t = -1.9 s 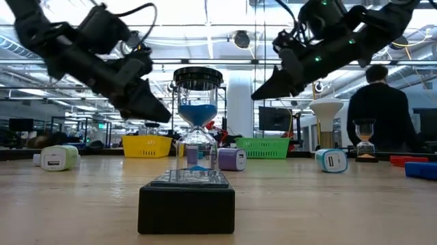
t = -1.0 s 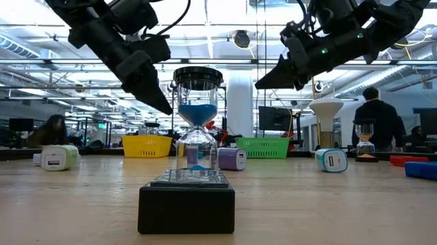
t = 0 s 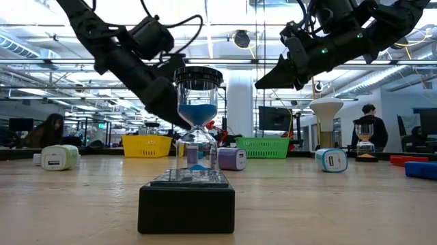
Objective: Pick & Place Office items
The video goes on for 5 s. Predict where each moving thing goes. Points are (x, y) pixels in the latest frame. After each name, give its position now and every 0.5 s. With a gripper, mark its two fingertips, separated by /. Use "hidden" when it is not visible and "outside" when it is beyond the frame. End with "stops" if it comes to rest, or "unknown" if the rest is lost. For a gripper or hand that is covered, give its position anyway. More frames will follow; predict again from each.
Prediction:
purple USB charger: (192, 155) (192, 155) (192, 151) (192, 140) (135, 97) (25, 47) hidden hidden hidden hidden hidden
robot's left gripper: (194, 130)/(194, 129) (200, 143)/(199, 147) (197, 148)/(195, 151) (196, 143)/(194, 145) (153, 96)/(148, 94) (43, 40)/(17, 26) outside outside outside outside outside

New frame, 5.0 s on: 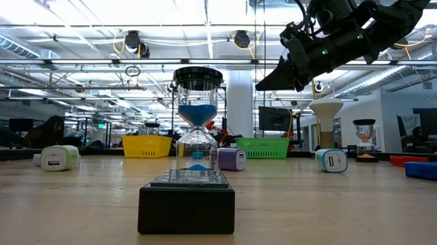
flat red box: (409, 161) (409, 161) (409, 161) (409, 161) (409, 161) (409, 161) (409, 161) (409, 161) (408, 161) (403, 161) (396, 162)
robot's left gripper: outside outside outside (29, 46)/(17, 46) (116, 58)/(114, 57) (155, 80)/(155, 80) stops
robot's right gripper: (256, 87)/(256, 87) (256, 87)/(256, 87) (256, 87)/(256, 87) (256, 88)/(256, 88) (256, 87)/(256, 87) (257, 79)/(257, 79) (310, 89)/(310, 89) (387, 118)/(389, 117) (413, 148)/(413, 148) (424, 164)/(424, 164) (405, 167)/(405, 167)

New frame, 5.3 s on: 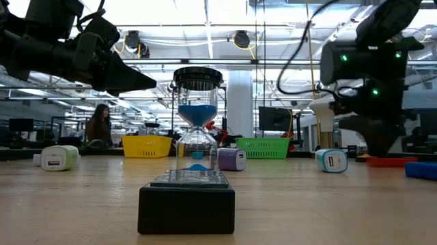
flat red box: (391, 162) (391, 162) (391, 162) (391, 162) (391, 162) (371, 157) (319, 153) (282, 159) stops
robot's right gripper: (379, 163)/(379, 163) (357, 145)/(358, 143) (378, 149)/(372, 144) (395, 163)/(381, 155) (386, 168)/(375, 162) (377, 166)/(371, 163) (290, 145)/(289, 143) (271, 165)/(269, 160) (262, 137)/(264, 133) (266, 129)/(267, 129) (278, 142)/(280, 142)

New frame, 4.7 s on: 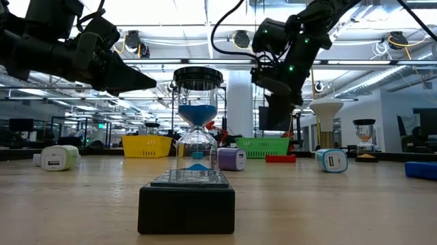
flat red box: (281, 159) (281, 159) (281, 159) (284, 159) (284, 159) (264, 125) (261, 135) (259, 146) hidden hidden hidden
robot's right gripper: (267, 130)/(267, 130) (272, 149)/(275, 147) (277, 159)/(279, 157) (277, 159)/(279, 157) (282, 163)/(283, 161) (260, 127)/(262, 125) (255, 135)/(255, 133) (250, 142)/(250, 140) (250, 143)/(250, 141) (242, 106)/(242, 106) (254, 93)/(254, 93)

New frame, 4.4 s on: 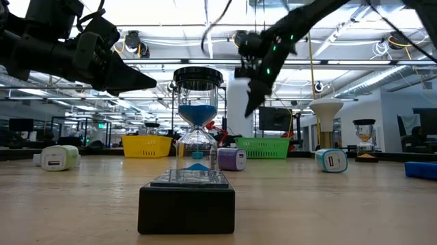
light green USB charger: (59, 158) (59, 158) (59, 158) (59, 158) (59, 158) (59, 158) (59, 158) (85, 149) (116, 136) (144, 120) (160, 108)
robot's left gripper: (157, 83)/(157, 82) (157, 83)/(157, 82) (157, 81)/(157, 80) (155, 89)/(154, 88) (89, 97)/(82, 95) (78, 112)/(46, 108) (68, 149)/(46, 152) (68, 156)/(57, 159) (126, 117)/(125, 126) (151, 124)/(151, 137) (170, 99)/(171, 112)
robot's right gripper: (245, 117)/(245, 116) (250, 94)/(250, 94) (264, 78)/(264, 78) (266, 64)/(266, 64) (266, 64)/(266, 64) (266, 65)/(266, 65) (266, 64)/(266, 64) (266, 64)/(266, 64) (266, 64)/(266, 64) (266, 65)/(266, 65) (248, 75)/(248, 78)

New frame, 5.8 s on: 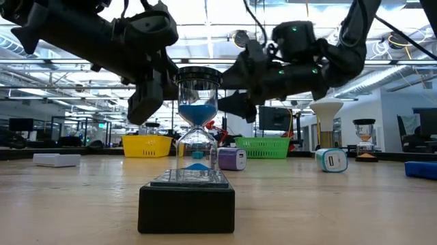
light green USB charger: (188, 91) (193, 92) (195, 93) (195, 93) (194, 93) (193, 93) (188, 113) (181, 141) stops
robot's left gripper: (190, 82)/(191, 95) (190, 85)/(192, 98) (191, 85)/(193, 98) (191, 86)/(193, 98) (191, 85)/(194, 98) (189, 84)/(191, 97) (173, 78)/(177, 92) (174, 114)/(175, 115) (176, 116)/(176, 120) (175, 123)/(174, 124) (177, 121)/(176, 122)
robot's right gripper: (205, 86)/(207, 105) (192, 84)/(199, 100) (192, 84)/(198, 98) (186, 82)/(196, 101) (178, 93)/(185, 107) (175, 92)/(180, 101) (188, 120)/(193, 123) (169, 134)/(173, 136) (167, 135)/(172, 136) (165, 133)/(169, 133) (165, 132)/(168, 133)

